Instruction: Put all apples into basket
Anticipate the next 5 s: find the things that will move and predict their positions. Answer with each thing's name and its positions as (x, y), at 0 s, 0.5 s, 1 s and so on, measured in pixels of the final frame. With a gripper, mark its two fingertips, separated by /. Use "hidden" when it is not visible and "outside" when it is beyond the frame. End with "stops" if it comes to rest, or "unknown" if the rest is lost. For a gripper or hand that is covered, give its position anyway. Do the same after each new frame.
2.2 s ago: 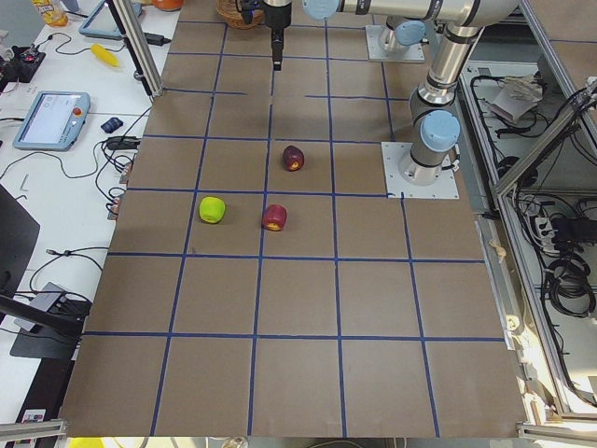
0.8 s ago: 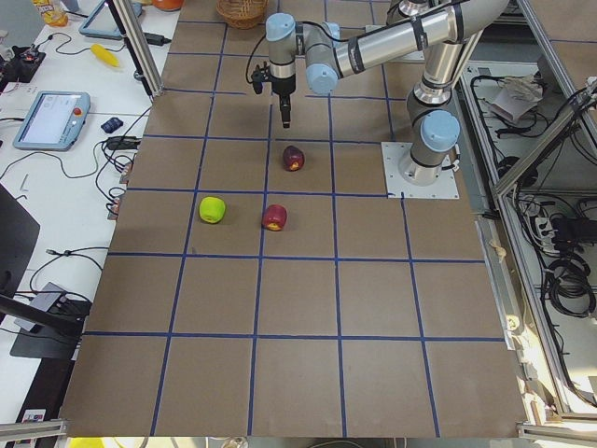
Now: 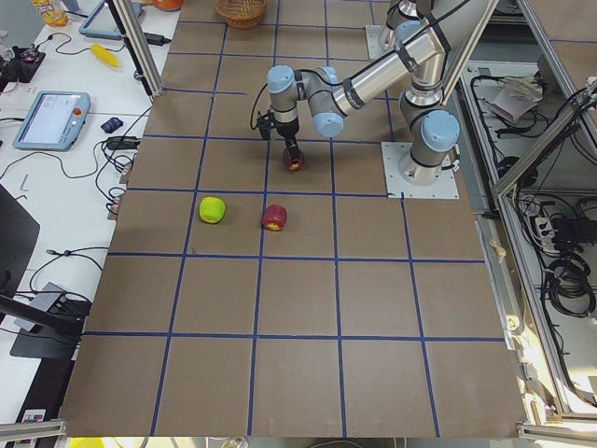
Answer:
dark red apple: (293, 158) (293, 159) (289, 152) (284, 129) (277, 104) (270, 95) (267, 91) (267, 91) hidden hidden (267, 91)
robot's left gripper: (295, 163)/(289, 146) (295, 164)/(289, 147) (296, 162)/(290, 146) (289, 135)/(279, 122) (281, 103)/(269, 91) (275, 92)/(263, 81) (270, 95)/(258, 80) (265, 121)/(262, 104) (260, 170)/(265, 151) (264, 212)/(275, 191) (271, 229)/(282, 207)
robot's right gripper: outside outside outside outside outside outside outside (276, 9)/outside (261, 46)/(269, 34) (259, 73)/(271, 62) (259, 88)/(272, 78)

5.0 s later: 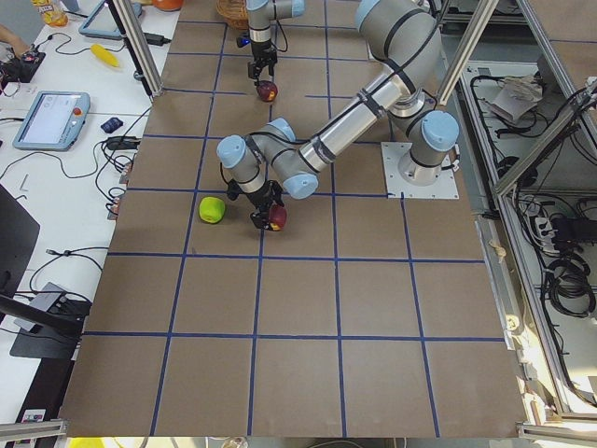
red apple: (274, 217) (272, 189) (269, 161) (268, 135) (270, 113) (271, 91) hidden hidden hidden (270, 89) (270, 89)
robot's left gripper: (271, 229)/(282, 207) (271, 226)/(278, 209) (269, 184)/(271, 169) (272, 129)/(268, 117) (276, 104)/(270, 93) (276, 94)/(269, 81) (267, 104)/(261, 89) (252, 122)/(251, 104) (235, 159)/(242, 140) (210, 190)/(224, 171) (202, 208)/(218, 188)
robot's right gripper: (259, 88)/(272, 78) (260, 93)/(274, 84) (261, 97)/(274, 87) (263, 98)/(274, 90) (254, 67)/(264, 60) (246, 12)/(251, 3) outside outside outside outside outside

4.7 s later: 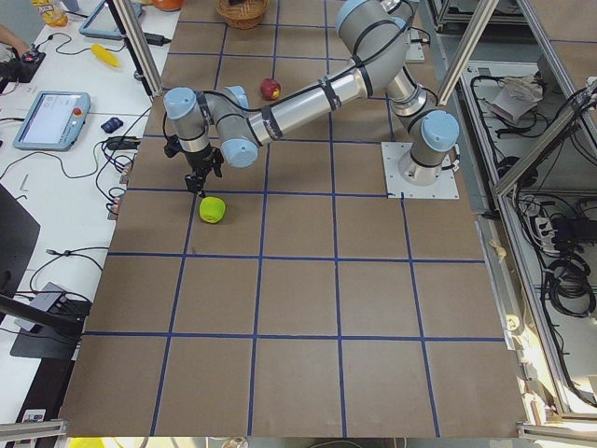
green apple: (212, 209) (212, 208) (213, 207) (217, 200) (222, 191) (227, 182) (248, 135) (266, 93) (273, 85) stops
robot's left gripper: (204, 197)/(219, 178) (204, 215)/(218, 195) (205, 214)/(218, 194) (206, 216)/(219, 197) (209, 215)/(219, 199) (223, 191)/(228, 175) (248, 142)/(249, 127) (268, 98)/(266, 85) (278, 93)/(276, 81) (277, 93)/(273, 77) (276, 76)/(274, 59)
robot's right gripper: outside (237, 17)/(243, 6) (247, 62)/(259, 52) (257, 88)/(270, 78) (263, 92)/(276, 81) (267, 96)/(279, 85) (263, 90)/(273, 80) (248, 42)/(257, 31) (242, 2)/outside outside (240, 4)/outside

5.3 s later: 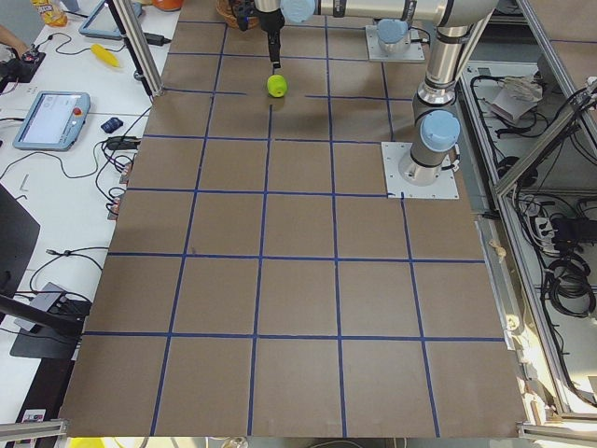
robot's right gripper: (243, 5)/outside outside (243, 11)/outside (251, 46)/(255, 33) (267, 74)/(270, 59) (273, 87)/(274, 73) (276, 95)/(276, 81) (274, 95)/(275, 82) (262, 70)/(265, 60) (245, 19)/(248, 9) outside

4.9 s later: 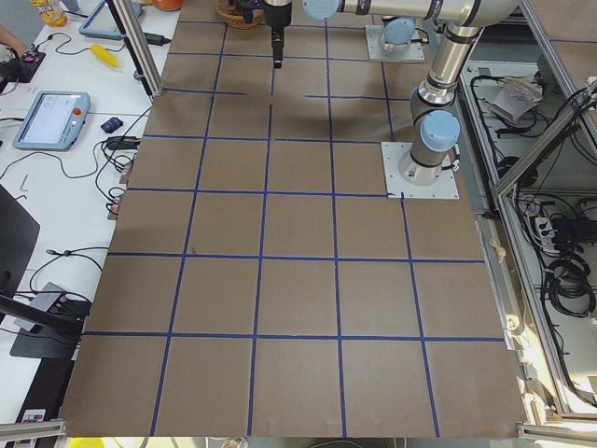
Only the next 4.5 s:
robot's right gripper: (241, 0)/outside (238, 2)/outside (244, 9)/outside (244, 2)/outside outside outside outside outside outside outside

